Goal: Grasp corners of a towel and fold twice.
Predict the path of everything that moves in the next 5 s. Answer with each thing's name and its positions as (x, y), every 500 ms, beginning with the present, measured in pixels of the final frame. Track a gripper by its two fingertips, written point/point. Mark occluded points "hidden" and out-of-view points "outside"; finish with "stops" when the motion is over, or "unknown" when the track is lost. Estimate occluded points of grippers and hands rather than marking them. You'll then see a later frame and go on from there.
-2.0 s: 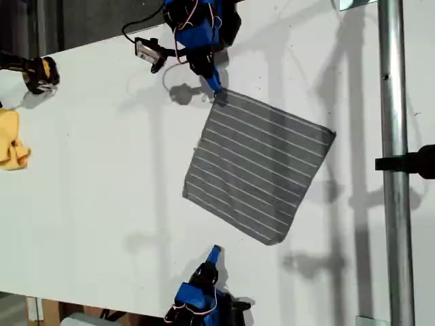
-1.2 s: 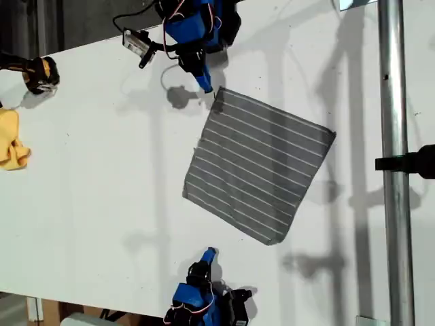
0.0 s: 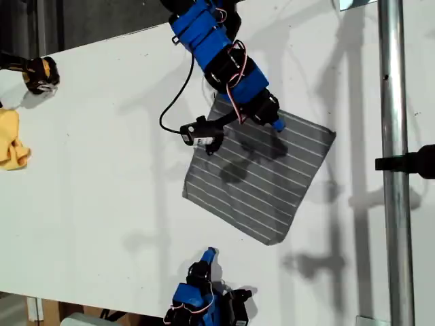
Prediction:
gray striped towel: (255, 165) (255, 165) (255, 165) (256, 166) (258, 168) (258, 168) (257, 167) (255, 165) (253, 162) (249, 157) (247, 156)
robot's right gripper: (283, 131)/(283, 131) (306, 134)/(299, 129) (318, 130)/(301, 119) (312, 131)/(295, 118) (314, 140)/(299, 129) (306, 136)/(298, 129) (298, 129)/(290, 121) (289, 119)/(282, 109) (286, 115)/(279, 106) (278, 104)/(277, 103) (280, 106)/(280, 105)

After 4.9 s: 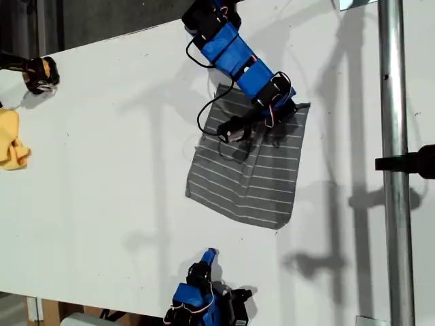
robot's left gripper: (213, 249)/(213, 249) (217, 257)/(217, 257) (226, 248)/(226, 247) (241, 235)/(241, 235) (265, 223)/(266, 222) (271, 221)/(285, 216) (271, 222)/(287, 216) (272, 215)/(281, 211) (269, 219)/(269, 219) (267, 221)/(268, 220) (266, 222)/(267, 221)
robot's right gripper: (280, 105)/(280, 105) (280, 109)/(280, 108) (280, 111)/(280, 111) (279, 113)/(279, 113) (279, 113)/(279, 113) (279, 113)/(279, 113) (279, 113)/(279, 113) (279, 113)/(279, 113) (279, 114)/(279, 113) (284, 116)/(284, 116) (307, 121)/(307, 121)

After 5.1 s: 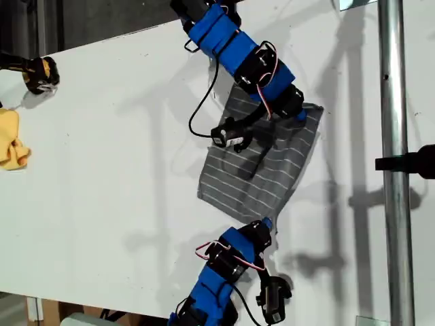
gray striped towel: (257, 151) (244, 151) (238, 150) (231, 146) (224, 141) (227, 143) stops
robot's left gripper: (266, 223)/(266, 222) (249, 218)/(249, 217) (221, 206)/(222, 206) (201, 199)/(201, 199) (195, 196)/(196, 196) (199, 197)/(200, 197) (221, 202)/(221, 201) (216, 204)/(220, 200) (204, 213)/(213, 204) (196, 227)/(205, 219) (204, 241)/(205, 241)
robot's right gripper: (305, 120)/(305, 119) (266, 112)/(266, 112) (236, 99)/(236, 99) (219, 87)/(219, 86) (210, 75)/(210, 74) (223, 85)/(223, 84) (237, 90)/(237, 90) (238, 91)/(236, 85) (230, 85)/(227, 74) (223, 75)/(222, 54) (246, 55)/(251, 31)

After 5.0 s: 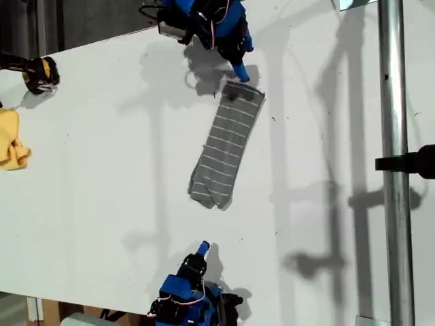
gray striped towel: (226, 145) (226, 145) (226, 145) (226, 145) (226, 145) (226, 145) (222, 150) (222, 145) (220, 147) (214, 148) (215, 166)
robot's left gripper: (204, 241)/(205, 241) (213, 243)/(213, 243) stops
robot's right gripper: (246, 55)/(251, 31) (254, 50)/(259, 26) (244, 64)/(250, 41) (239, 75)/(246, 54) (255, 88)/(261, 66) (249, 98)/(256, 77) (240, 108)/(246, 92) (236, 102)/(237, 101) (224, 105)/(224, 105) (198, 110)/(199, 110) (200, 146)/(200, 146)

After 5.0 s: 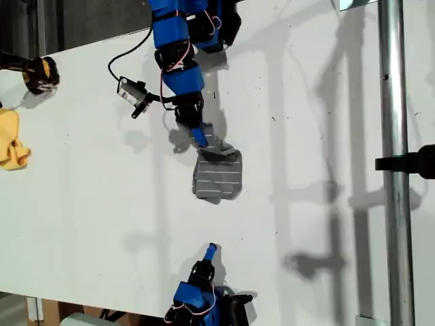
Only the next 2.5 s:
robot's right gripper: (200, 146)/(200, 146) (206, 173)/(206, 173) (203, 185)/(203, 178) (184, 190)/(184, 185) (190, 135)/(190, 135) (210, 100)/(210, 100)

